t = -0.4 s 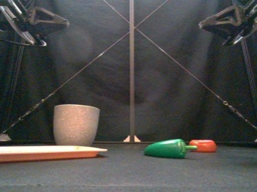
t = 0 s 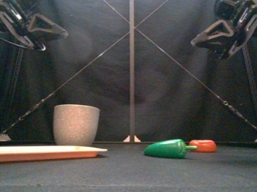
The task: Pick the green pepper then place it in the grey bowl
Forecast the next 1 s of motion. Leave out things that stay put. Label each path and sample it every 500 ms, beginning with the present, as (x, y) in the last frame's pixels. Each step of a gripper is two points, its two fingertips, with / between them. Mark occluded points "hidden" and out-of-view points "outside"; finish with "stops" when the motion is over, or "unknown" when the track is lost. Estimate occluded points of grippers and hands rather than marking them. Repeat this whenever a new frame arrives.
left gripper: (67, 34)/(67, 35) (66, 41)/(66, 42) (67, 44)/(67, 45)
right gripper: (192, 42)/(192, 44) (171, 73)/(172, 95) (165, 130)/(171, 139)

